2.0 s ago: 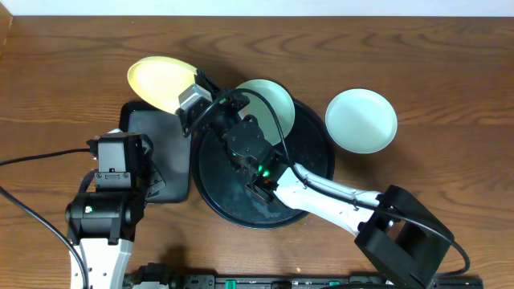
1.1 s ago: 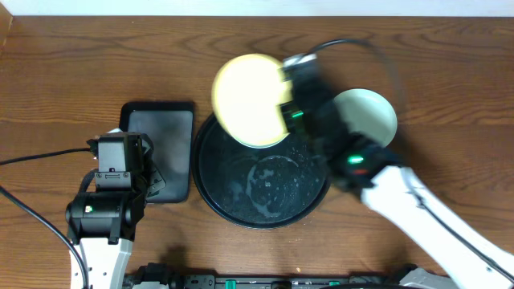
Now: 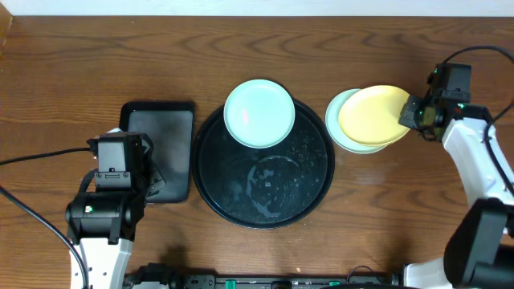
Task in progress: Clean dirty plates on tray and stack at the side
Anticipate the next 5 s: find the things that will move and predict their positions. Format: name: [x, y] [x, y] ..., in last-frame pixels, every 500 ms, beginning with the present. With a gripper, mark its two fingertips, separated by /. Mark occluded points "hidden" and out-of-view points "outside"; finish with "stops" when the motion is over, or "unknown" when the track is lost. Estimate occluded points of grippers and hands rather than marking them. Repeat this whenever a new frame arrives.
yellow plate: [375, 116] [361, 120] stops
mint green plate: [259, 113] [259, 113] [259, 113] [259, 113] [259, 113] [259, 113] [257, 114] [258, 118] [259, 123] [259, 128] [259, 128]
robot's right gripper: [414, 116]/[414, 116] [397, 120]/[407, 124] [368, 112]/[401, 123] [314, 94]/[345, 89] [308, 89]/[316, 88] [291, 102]/[306, 100] [290, 110]/[293, 109] [290, 111]/[293, 111] [292, 114]/[292, 114] [302, 125]/[302, 125] [287, 120]/[301, 118]

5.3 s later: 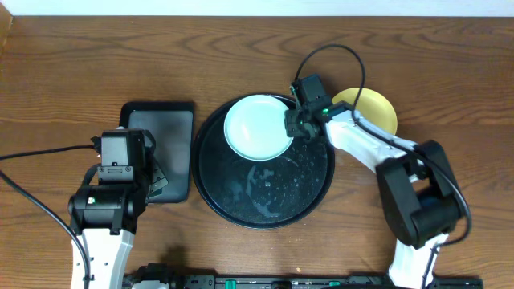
mint green plate: [259, 128] [259, 128] [266, 139] [263, 158] [263, 161] [264, 161] [268, 163] stops
green sponge: [149, 170] [149, 170] [149, 170] [150, 169] [159, 161] [189, 150] [222, 143] [232, 139] stops
robot's left gripper: [138, 173]/[140, 172] [138, 173]/[140, 172] [139, 173]/[140, 172] [139, 173]/[140, 172] [152, 165]/[153, 164] [186, 147]/[187, 146] [224, 142]/[226, 141] [230, 137]/[232, 137] stops
robot's right gripper: [289, 123]/[300, 122] [292, 119]/[292, 119] [300, 140]/[300, 140] [296, 155]/[296, 155] [293, 155]/[302, 153] [297, 152]/[297, 152] [303, 157]/[303, 157] [301, 148]/[303, 148] [302, 148]/[303, 148] [299, 149]/[302, 149] [300, 150]/[300, 150]

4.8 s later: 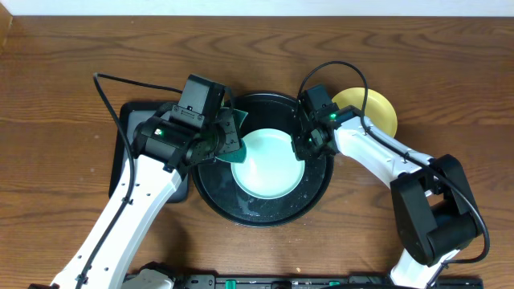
green sponge: [231, 137] [232, 138] [234, 140] [241, 144] [247, 147] [245, 150] [243, 154] [250, 145] [257, 137] [251, 143] [247, 154]
robot's left gripper: [228, 136]/[230, 135] [228, 136]/[229, 135] [231, 139]/[232, 139] [242, 140]/[243, 139] [246, 142]/[247, 141] [244, 146]/[245, 146] [241, 151]/[242, 151] [255, 155]/[257, 155] [266, 145]/[267, 144] [248, 142]/[249, 142] [243, 151]/[245, 151]

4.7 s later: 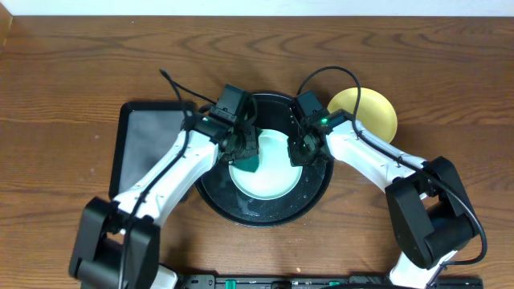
green sponge: [247, 151] [247, 156] [270, 163] [272, 145] [255, 137] [262, 146] [267, 155] [257, 158] [247, 161] [263, 161] [262, 159]
robot's left gripper: [245, 148]/[246, 148] [245, 155]/[247, 155] [271, 162]/[273, 162] [275, 150]/[276, 150] [250, 132]/[251, 132] [254, 146]/[255, 146] [269, 146]/[271, 146] [249, 151]/[251, 150] [245, 159]/[246, 159] [272, 162]/[273, 161] [256, 151]/[258, 151]

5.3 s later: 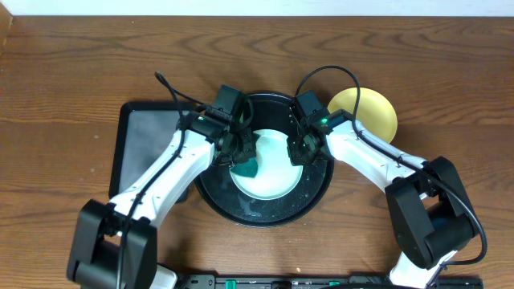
mint green plate: [267, 165] [266, 165] [266, 165] [266, 165] [266, 165] [266, 165] [265, 163] [262, 150] [230, 124] [187, 121] [167, 116]
green sponge: [245, 157] [243, 161] [247, 163] [264, 166] [241, 148] [172, 153] [164, 162] [159, 172] [148, 178] stops
robot's left gripper: [243, 154]/[245, 154] [241, 157]/[242, 156] [243, 162]/[245, 161] [268, 169]/[270, 169] [239, 138]/[241, 138] [161, 152]/[163, 151] [157, 159]/[159, 158] [155, 170]/[156, 169] [145, 182]/[147, 182] stops
robot's right gripper: [298, 156]/[299, 156] [299, 156]/[299, 156] [299, 156]/[299, 156] [298, 156]/[299, 156] [293, 157]/[304, 155] [294, 156]/[302, 155] [296, 154]/[296, 154] [294, 137]/[294, 137] [270, 111]/[270, 111] [218, 107]/[218, 107] [195, 96]/[195, 96]

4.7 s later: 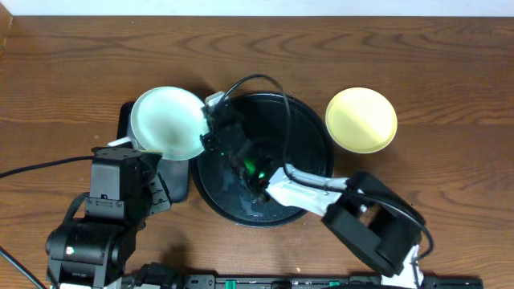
mint green plate: [170, 124] [164, 111] [162, 105] [177, 110] [242, 111] [307, 112] [343, 115] [360, 119] stops
green sponge: [146, 178] [146, 178] [146, 177] [147, 177] [154, 174] [160, 172] [163, 170] stops
robot's left gripper: [146, 182]/[147, 181] [146, 181]/[148, 180] [146, 181]/[148, 180] [146, 180]/[148, 180] [146, 180]/[148, 179] [151, 174]/[153, 173] [156, 168]/[158, 168] stops
robot's right gripper: [206, 108]/[206, 108] [193, 91]/[193, 91] [183, 96]/[183, 96] [203, 95]/[203, 95] [227, 91]/[227, 91] [340, 94]/[340, 94] [407, 117]/[407, 117] [404, 126]/[405, 127] [374, 128]/[384, 132] [359, 131]/[359, 131] [357, 138]/[357, 138]

